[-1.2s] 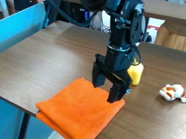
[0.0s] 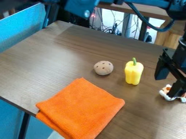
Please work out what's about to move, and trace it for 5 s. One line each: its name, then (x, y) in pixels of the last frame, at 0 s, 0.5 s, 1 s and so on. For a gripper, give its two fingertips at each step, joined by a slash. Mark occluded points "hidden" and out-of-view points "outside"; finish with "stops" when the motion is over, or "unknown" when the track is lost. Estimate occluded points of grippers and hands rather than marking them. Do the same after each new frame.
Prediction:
white and brown plush dog: (174, 93) (174, 93) (174, 93) (174, 93) (152, 85) (124, 76) (84, 66) (52, 65) (35, 67) (17, 70) (15, 70)
black robot gripper: (159, 79)/(171, 96) (159, 82)/(172, 97) (161, 83)/(172, 99) (160, 90)/(172, 104) (138, 86)/(150, 98) (110, 77)/(124, 90) (72, 69)/(86, 81) (40, 69)/(54, 77) (24, 72)/(37, 78) (8, 75)/(20, 79) (7, 68)/(22, 72)

